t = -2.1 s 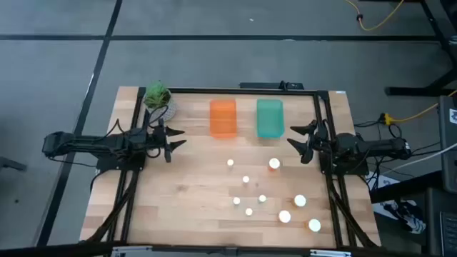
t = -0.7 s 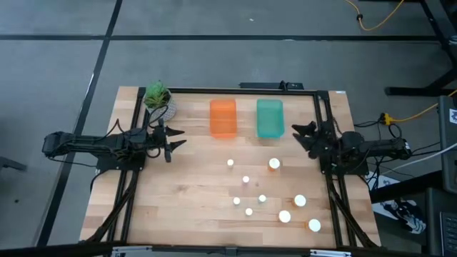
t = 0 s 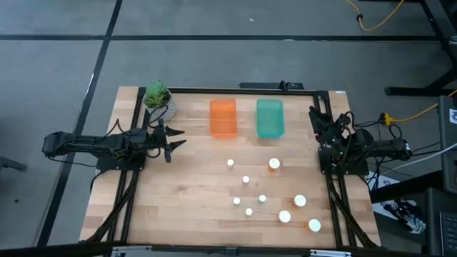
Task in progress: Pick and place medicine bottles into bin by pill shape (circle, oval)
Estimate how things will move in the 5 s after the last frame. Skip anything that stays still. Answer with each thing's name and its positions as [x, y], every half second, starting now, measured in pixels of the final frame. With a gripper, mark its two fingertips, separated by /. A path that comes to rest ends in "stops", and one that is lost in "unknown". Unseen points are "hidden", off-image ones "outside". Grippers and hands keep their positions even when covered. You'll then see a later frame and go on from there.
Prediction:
robot's left gripper: [185, 133]/[187, 140] [184, 131]/[187, 138] [184, 125]/[186, 132] [176, 114]/[176, 118] [188, 117]/[189, 121] [204, 106]/[207, 113] [211, 107]/[215, 114] [218, 129]/[221, 137] [224, 154]/[225, 162] [224, 155]/[225, 164] [226, 160]/[226, 168]
robot's right gripper: [310, 111]/[311, 106] [310, 114]/[309, 108] [305, 113]/[304, 105] [287, 115]/[294, 106] [270, 122]/[278, 114] [272, 119]/[280, 112] [277, 126]/[286, 118] [286, 136]/[296, 129] stops

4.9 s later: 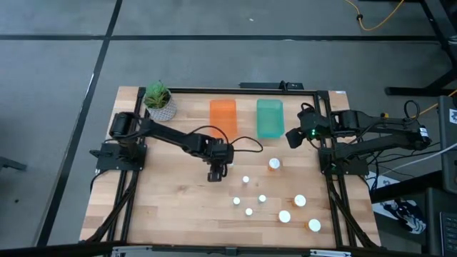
small white-capped medicine bottle: [230, 163] hidden hidden [232, 119] hidden hidden hidden hidden hidden hidden [224, 108]
robot's left gripper: [223, 160]/[223, 168] [232, 159]/[232, 167] [232, 159]/[232, 163] [225, 111]/[227, 115] [225, 107]/[226, 110] [226, 106]/[228, 109] [225, 105]/[226, 109] [224, 105]/[227, 110] [231, 95]/[234, 102] [231, 117]/[233, 124] [229, 159]/[228, 167]

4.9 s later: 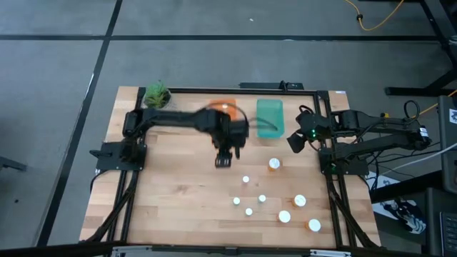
robot's left gripper: [228, 150]/[228, 158] [236, 175]/[236, 183] [242, 173]/[243, 181] [246, 174]/[247, 183] [248, 175]/[249, 184] [248, 175]/[249, 183] [248, 175]/[249, 183] [249, 176]/[250, 184] [254, 164]/[255, 168] [229, 128]/[230, 132] [217, 118]/[218, 122]
robot's right gripper: [288, 140]/[296, 133] [296, 137]/[303, 129] [301, 136]/[307, 128] [301, 136]/[307, 128] [301, 136]/[307, 128] [301, 135]/[307, 127] [301, 135]/[307, 127] [301, 135]/[307, 128] [301, 136]/[308, 128] [301, 134]/[308, 128] [302, 127]/[310, 123]

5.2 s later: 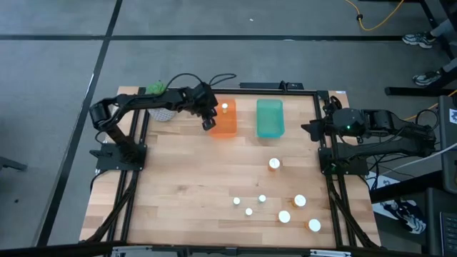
robot's left gripper: [213, 112]/[214, 116] [220, 114]/[222, 118] [219, 113]/[221, 116] [219, 113]/[222, 117] [219, 112]/[222, 117] [224, 103]/[227, 108] [224, 88]/[228, 95] [226, 127]/[227, 137] [219, 135]/[221, 145] [215, 148]/[216, 157] [214, 148]/[216, 157]
robot's right gripper: [301, 126]/[309, 122] [301, 125]/[310, 121] [301, 125]/[310, 121] [302, 123]/[310, 120] [302, 124]/[310, 120] [301, 126]/[310, 121] [300, 128]/[308, 121] [286, 133]/[291, 126] [276, 146]/[281, 137] stops

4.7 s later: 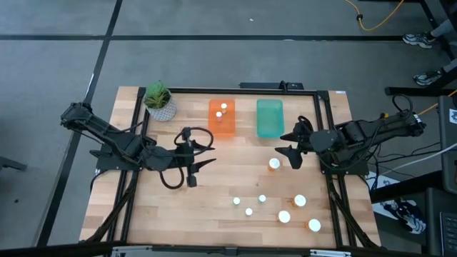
robot's left gripper: [214, 148]/[216, 157] [214, 146]/[215, 154] [213, 143]/[215, 151] [229, 137]/[231, 144] [241, 129]/[243, 137] [234, 162]/[233, 169] [227, 188]/[226, 195] [232, 196]/[230, 204] [235, 192]/[232, 203] [240, 194]/[237, 205] [242, 192]/[240, 200]
robot's right gripper: [275, 149]/[280, 138] [276, 147]/[281, 135] [278, 149]/[283, 137] [279, 154]/[281, 141] [283, 158]/[284, 145] [280, 165]/[283, 153] [279, 163]/[282, 151] stops

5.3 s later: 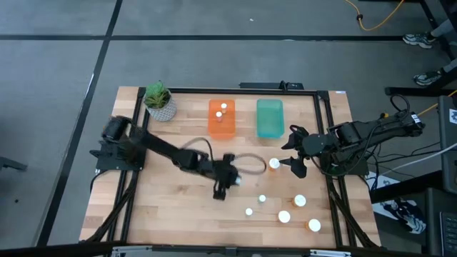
small white-capped medicine bottle: [237, 181] [228, 125] stops
robot's left gripper: [241, 180]/[240, 184] [230, 123]/[231, 127] [233, 117]/[234, 121] [232, 117]/[232, 121] [231, 118]/[232, 121] [232, 118]/[233, 122] [231, 117]/[233, 124] [236, 115]/[238, 122] [235, 168]/[233, 177] [238, 199]/[237, 207] [246, 201]/[243, 213]

